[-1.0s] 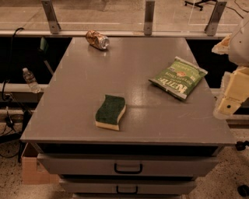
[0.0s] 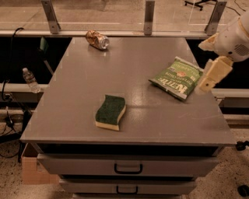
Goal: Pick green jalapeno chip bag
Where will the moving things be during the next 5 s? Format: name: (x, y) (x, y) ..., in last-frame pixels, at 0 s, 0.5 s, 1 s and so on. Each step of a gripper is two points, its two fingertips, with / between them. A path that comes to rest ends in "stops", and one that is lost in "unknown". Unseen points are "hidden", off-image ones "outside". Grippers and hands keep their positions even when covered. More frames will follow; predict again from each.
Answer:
green jalapeno chip bag: (179, 78) (179, 78) (179, 78) (179, 76) (180, 75) (180, 74) (180, 73) (180, 73) (180, 73) (181, 71) (179, 75)
robot gripper: (198, 92)/(199, 46) (185, 83)/(191, 47) (177, 83)/(186, 52) (176, 82)/(184, 57) (175, 81)/(182, 61) (174, 79)/(180, 66) (175, 77)/(179, 67) (175, 77)/(179, 67) (175, 77)/(179, 67) (181, 73)/(186, 60) (188, 79)/(196, 51)

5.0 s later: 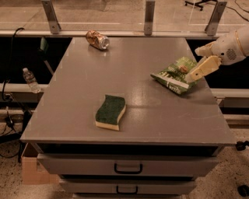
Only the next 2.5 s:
green jalapeno chip bag: (179, 75) (179, 76) (179, 77) (179, 69) (171, 51) (165, 37)
robot gripper: (188, 79)/(196, 51) (183, 74)/(188, 58) (181, 70)/(184, 65) (184, 60)/(186, 55) (180, 41)/(182, 35) (176, 27)/(179, 20)

